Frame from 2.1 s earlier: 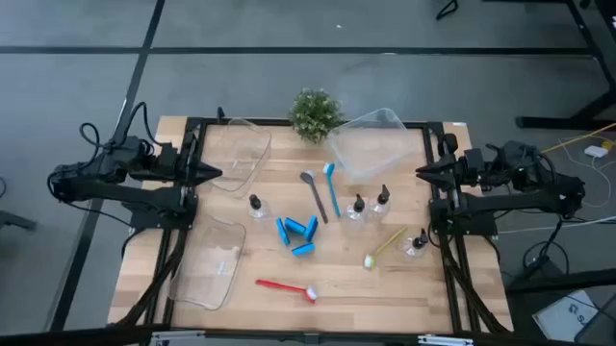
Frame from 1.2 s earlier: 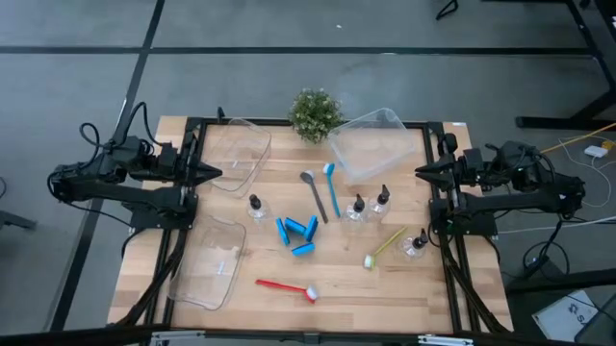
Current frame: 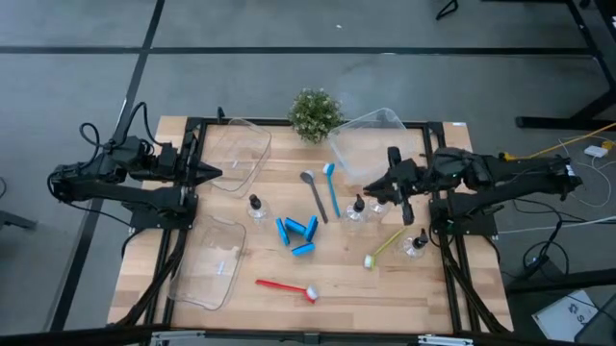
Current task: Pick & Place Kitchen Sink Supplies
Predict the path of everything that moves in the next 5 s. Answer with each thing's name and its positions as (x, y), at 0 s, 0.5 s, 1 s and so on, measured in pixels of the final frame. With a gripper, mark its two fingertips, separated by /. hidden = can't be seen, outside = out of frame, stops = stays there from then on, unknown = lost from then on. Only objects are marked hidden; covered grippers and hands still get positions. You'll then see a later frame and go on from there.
robot's right gripper: (363, 194)/(362, 191) (354, 225)/(353, 221) (342, 232)/(340, 228) (349, 223)/(346, 213) (368, 232)/(365, 218) (372, 244)/(369, 231) (372, 247)/(369, 234) (377, 258)/(373, 245) (373, 262)/(369, 249) stops

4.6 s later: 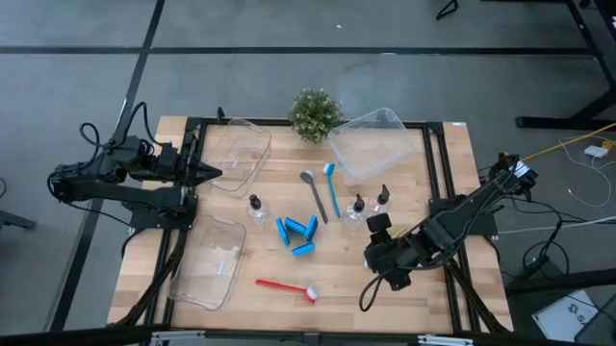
robot's right gripper: (371, 260)/(367, 248) (372, 260)/(368, 248) (372, 259)/(369, 247) (373, 260)/(370, 247) (375, 264)/(372, 251) (380, 264)/(376, 252) (378, 258)/(373, 247) (398, 244)/(396, 231) (418, 228)/(420, 215) (434, 235)/(438, 225) (451, 247)/(457, 237)

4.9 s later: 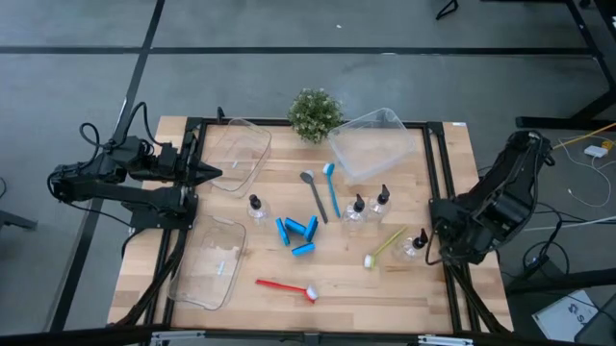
robot's right gripper: (448, 246)/(454, 237) (448, 239)/(450, 233) (429, 246)/(430, 242) (431, 247)/(432, 243) (427, 253)/(429, 240) (421, 255)/(427, 236) (412, 247)/(420, 230) (413, 243)/(418, 233) (412, 245)/(417, 236) (414, 244)/(418, 236) (418, 242)/(423, 233)

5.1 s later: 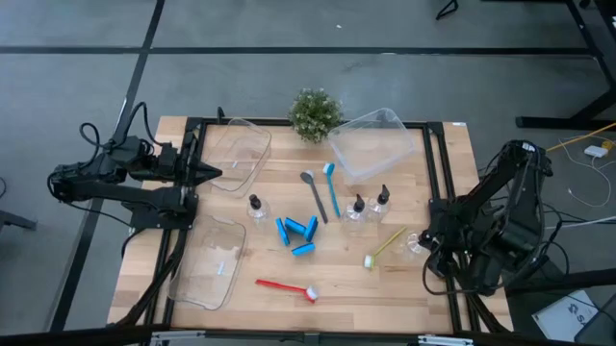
clear pump bottle: (417, 243) (411, 209) (405, 175) (401, 153) (398, 134) (395, 114) (394, 112) (392, 116) (387, 124) (383, 129) (380, 133)
robot's right gripper: (418, 242)/(422, 233) (409, 224)/(413, 215) (406, 183)/(410, 173) (415, 129)/(423, 120) (418, 112)/(427, 104) (408, 97)/(418, 91) (389, 98)/(397, 93) (386, 101)/(394, 96) (384, 112)/(391, 108) (380, 122)/(387, 117) (379, 125)/(387, 119)

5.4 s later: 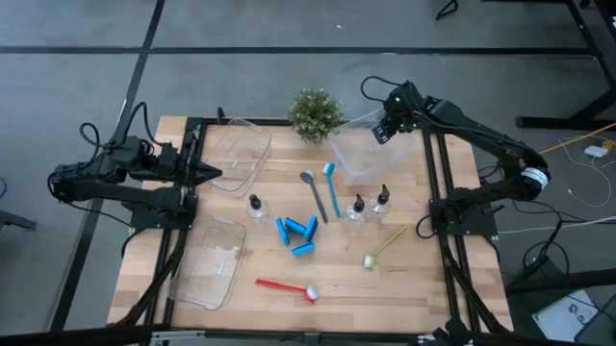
robot's right gripper: (382, 126)/(391, 120) (382, 131)/(397, 122) (387, 136)/(404, 126) (380, 150)/(392, 143) (381, 168)/(390, 156) (380, 198)/(387, 182) (380, 231)/(384, 211) (380, 263)/(384, 240) (376, 263)/(384, 242) (364, 239)/(377, 220) (360, 211)/(377, 195)

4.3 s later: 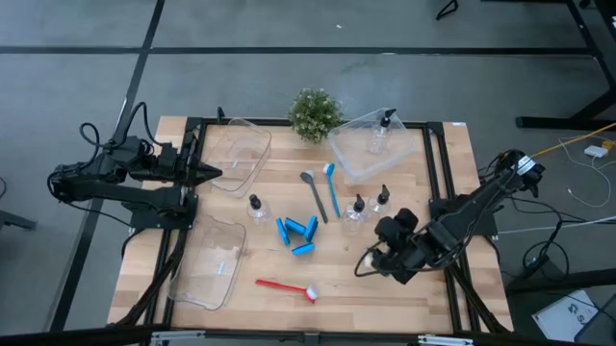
clear pump bottle: (379, 206) (379, 206) (379, 206) (379, 206) (379, 206) (379, 206) (379, 206) (379, 206) (379, 205) (381, 198) (388, 183)
robot's right gripper: (368, 248)/(379, 229) (359, 218)/(375, 200) (363, 207)/(380, 193) (361, 219)/(377, 203) (374, 228)/(388, 209) (378, 219)/(393, 202) (376, 208)/(393, 193) (372, 202)/(390, 189) (376, 200)/(385, 193) (378, 194)/(385, 189) (389, 178)/(397, 173)

